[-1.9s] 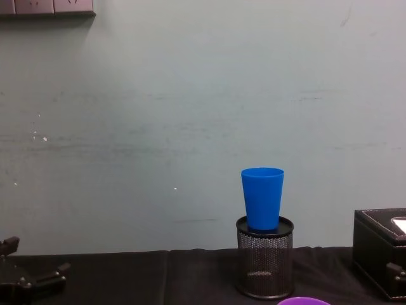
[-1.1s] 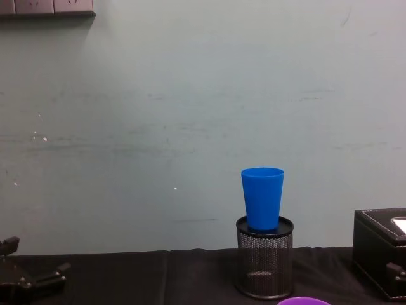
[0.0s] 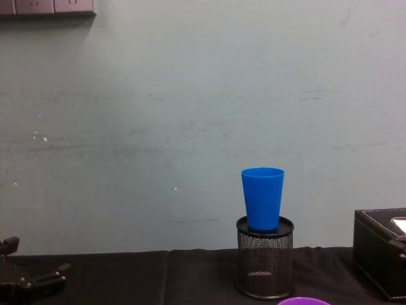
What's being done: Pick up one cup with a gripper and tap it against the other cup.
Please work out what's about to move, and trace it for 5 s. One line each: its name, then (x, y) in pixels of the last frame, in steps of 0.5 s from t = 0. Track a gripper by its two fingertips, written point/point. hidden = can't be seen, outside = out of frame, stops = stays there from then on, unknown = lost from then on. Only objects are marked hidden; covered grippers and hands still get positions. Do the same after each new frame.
purple plastic cup: (306, 304) (306, 304) (306, 304) (306, 304) (306, 304) (306, 304) (306, 304) (304, 304) (309, 299) (311, 249) (310, 227)
robot's right gripper: (391, 248)/outside outside outside/(393, 302) outside outside outside/(320, 304) outside/(312, 304) outside outside/(313, 286) (280, 231)/(311, 211) (278, 204)/(308, 188)

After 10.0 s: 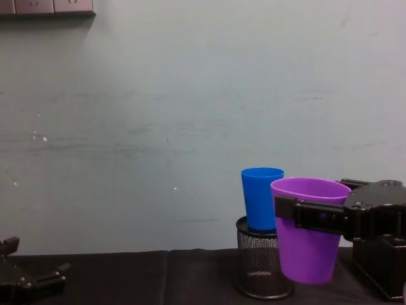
purple plastic cup: (309, 229) (295, 235) (286, 234) (283, 223) (281, 214) (278, 208) (276, 202) (275, 200) (272, 195) stops
robot's right gripper: (277, 206)/(308, 189) (267, 211)/(298, 195) (259, 208)/(289, 197) (261, 202)/(290, 194) (257, 195)/(287, 188) (256, 191)/(285, 184) (252, 182)/(281, 175) (252, 183)/(281, 176) (250, 178)/(278, 172) stops

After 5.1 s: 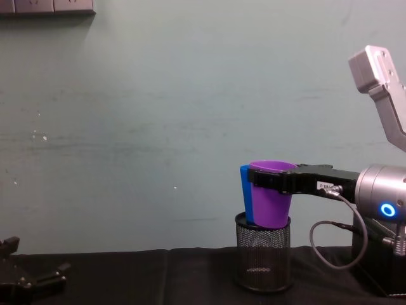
purple plastic cup: (272, 193) (272, 193) (272, 193) (272, 193) (272, 193) (272, 193) (272, 193) (272, 193) (270, 194) (272, 199) (282, 214)
robot's right gripper: (250, 175)/(279, 169) (250, 175)/(279, 169) (250, 175)/(279, 169) (250, 175)/(279, 169) (250, 175)/(279, 169) (250, 175)/(279, 169) (250, 175)/(279, 169) (250, 175)/(279, 169) (247, 174)/(275, 167) (248, 178)/(277, 170) (256, 190)/(285, 180)

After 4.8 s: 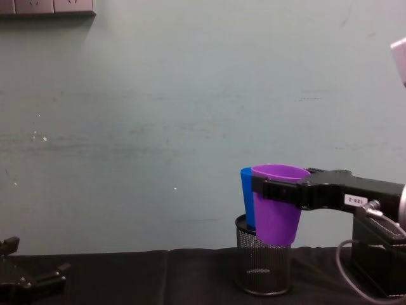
purple plastic cup: (278, 203) (288, 229) (295, 253) (296, 265) (298, 278) (293, 288) (288, 294) (286, 298) (284, 302) stops
robot's right gripper: (254, 183)/(282, 174) (260, 207)/(289, 194) (269, 233)/(298, 219) (271, 244)/(300, 228) (270, 259)/(300, 242) (271, 273)/(300, 255) (257, 277)/(286, 257) (252, 279)/(281, 258) (254, 284)/(284, 261) (255, 300)/(285, 276) (257, 301)/(287, 279)

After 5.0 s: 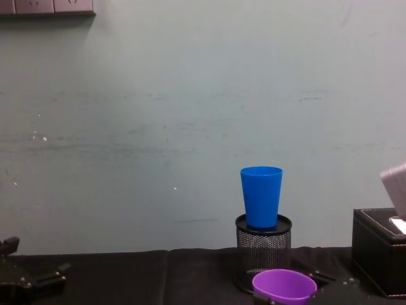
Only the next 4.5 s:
robot's right gripper: (257, 301)/(287, 279) (254, 304)/(290, 277) (252, 301)/(293, 270) (278, 242)/(324, 222) (324, 245)/(375, 234) (320, 250)/(371, 239) stops

